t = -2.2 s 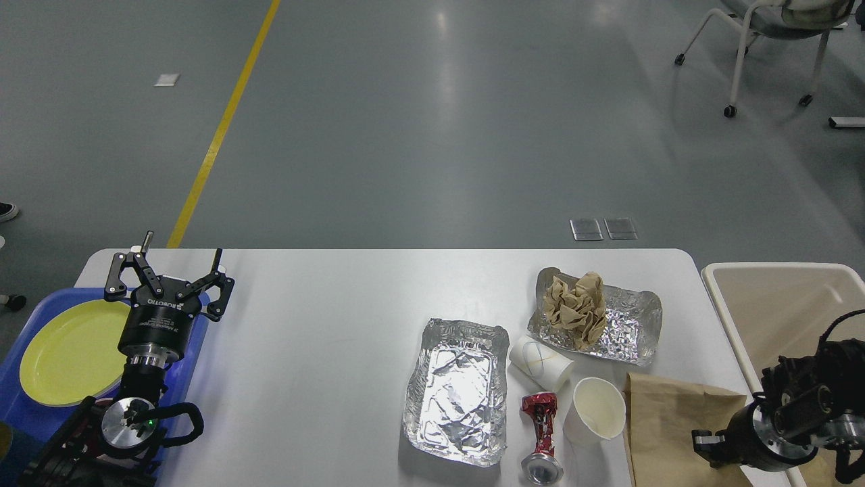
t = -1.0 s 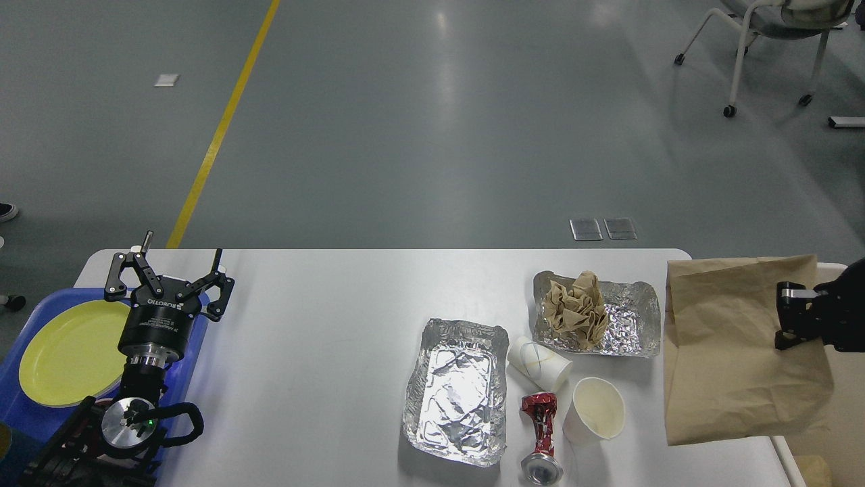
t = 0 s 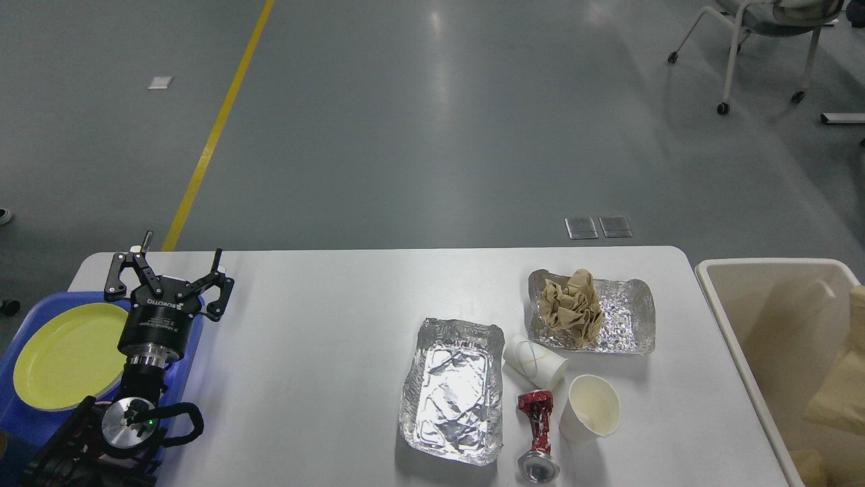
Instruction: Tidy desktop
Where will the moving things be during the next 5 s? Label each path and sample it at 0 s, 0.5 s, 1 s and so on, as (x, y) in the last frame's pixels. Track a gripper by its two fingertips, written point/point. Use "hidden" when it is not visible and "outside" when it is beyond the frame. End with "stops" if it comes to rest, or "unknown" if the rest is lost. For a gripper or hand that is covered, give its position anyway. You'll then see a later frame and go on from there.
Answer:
brown paper bag: (853, 371) (833, 402) (821, 427) (809, 439) stops
robot's right gripper: outside outside (838, 384)/outside (846, 365)/outside (774, 279)/(840, 305) (668, 247)/(750, 257) (601, 267)/(689, 271) (603, 287)/(687, 292) (574, 306)/(645, 311) (572, 295)/(626, 300) (638, 299)/(683, 308)

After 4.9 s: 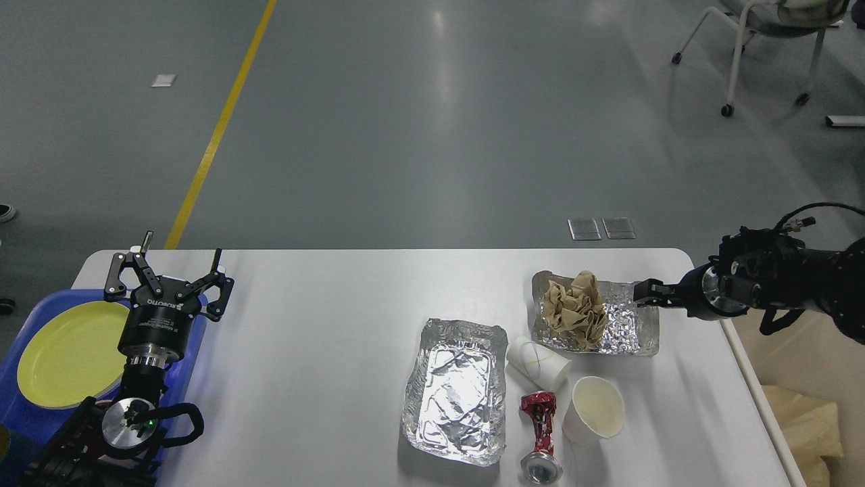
foil tray holding crumpled paper: (597, 317) (597, 317) (597, 316) (597, 315) (601, 304) (605, 256) (621, 238) (658, 230) (836, 259) (844, 339) (827, 366)
crumpled brown paper: (574, 308) (574, 308) (576, 308) (580, 306) (584, 294) (573, 238) (577, 219) (608, 213) (817, 224) (837, 310) hidden
robot's right gripper: (641, 297)/(686, 306) (628, 314)/(672, 320) (639, 320)/(639, 320) (647, 328)/(647, 328) (659, 320)/(659, 320) (671, 263)/(671, 263) (685, 249)/(685, 249) (738, 236)/(738, 236) outside outside outside

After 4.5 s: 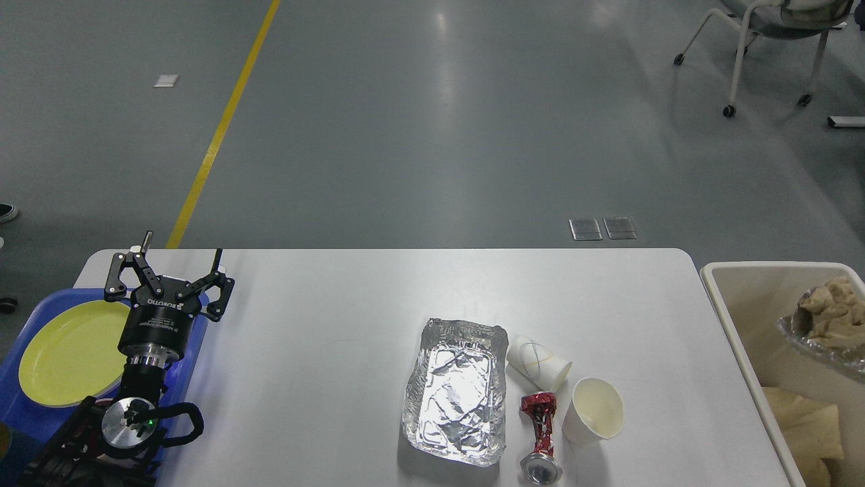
foil tray holding crumpled paper: (845, 344) (826, 368) (807, 392) (792, 410) (792, 410) (792, 410) (792, 410) (792, 410) (792, 410) (792, 410) hidden
robot's right gripper: outside outside (848, 415)/outside (857, 404)/outside (823, 303)/outside (656, 219)/(727, 233) (599, 285)/(683, 287) (576, 266)/(658, 271) (459, 293)/(533, 298) (424, 353)/(480, 369) (398, 375)/(449, 388)

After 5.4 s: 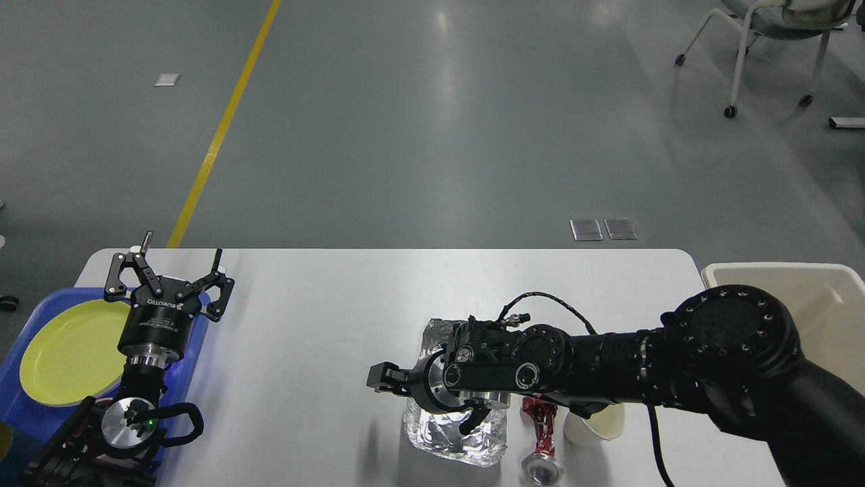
empty foil tray: (457, 391) (457, 391) (453, 392) (448, 372) (482, 330) (624, 304) (766, 278) (860, 291) hidden (857, 391) (847, 393)
robot's right gripper: (382, 382)/(432, 397) (399, 402)/(420, 407) (407, 414)/(407, 414) (396, 401)/(396, 401) (417, 330)/(417, 330) (526, 268)/(526, 268) (660, 259)/(660, 259) (862, 284)/(862, 284) outside (825, 379)/(825, 379) (783, 357)/(843, 388)

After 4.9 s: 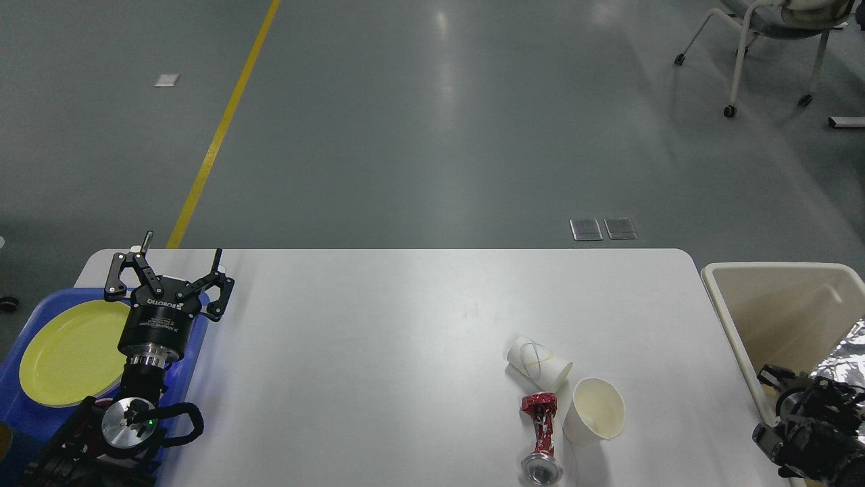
empty foil tray: (849, 386) (840, 436) (833, 469) stops
robot's right gripper: (786, 367)/(827, 389) (791, 345)/(851, 376) (793, 322)/(851, 352) (727, 244)/(791, 260) (666, 215)/(748, 217) (635, 242)/(724, 245) (616, 319)/(694, 323) (601, 381)/(666, 390) (594, 405)/(653, 415) (609, 422)/(609, 422) (603, 421)/(603, 421)

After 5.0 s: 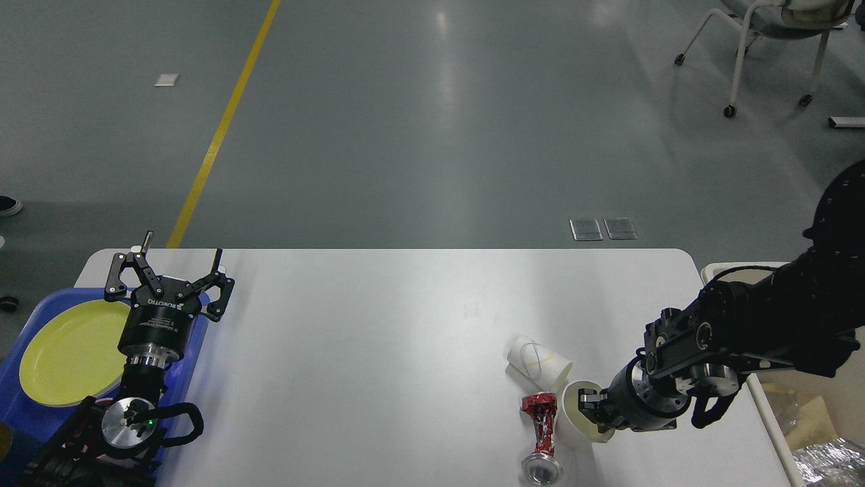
white paper cup: (584, 414) (609, 358) (635, 310) (742, 285) (829, 318) (838, 384) (828, 424) (817, 429) (805, 424) (794, 420) (792, 419)
robot's right gripper: (603, 421)/(603, 421) (631, 372)/(631, 372) (663, 310)/(663, 310) (787, 279)/(787, 279) outside outside outside (834, 410)/outside (848, 372)/outside (770, 271)/(845, 288) (637, 268)/(723, 270)

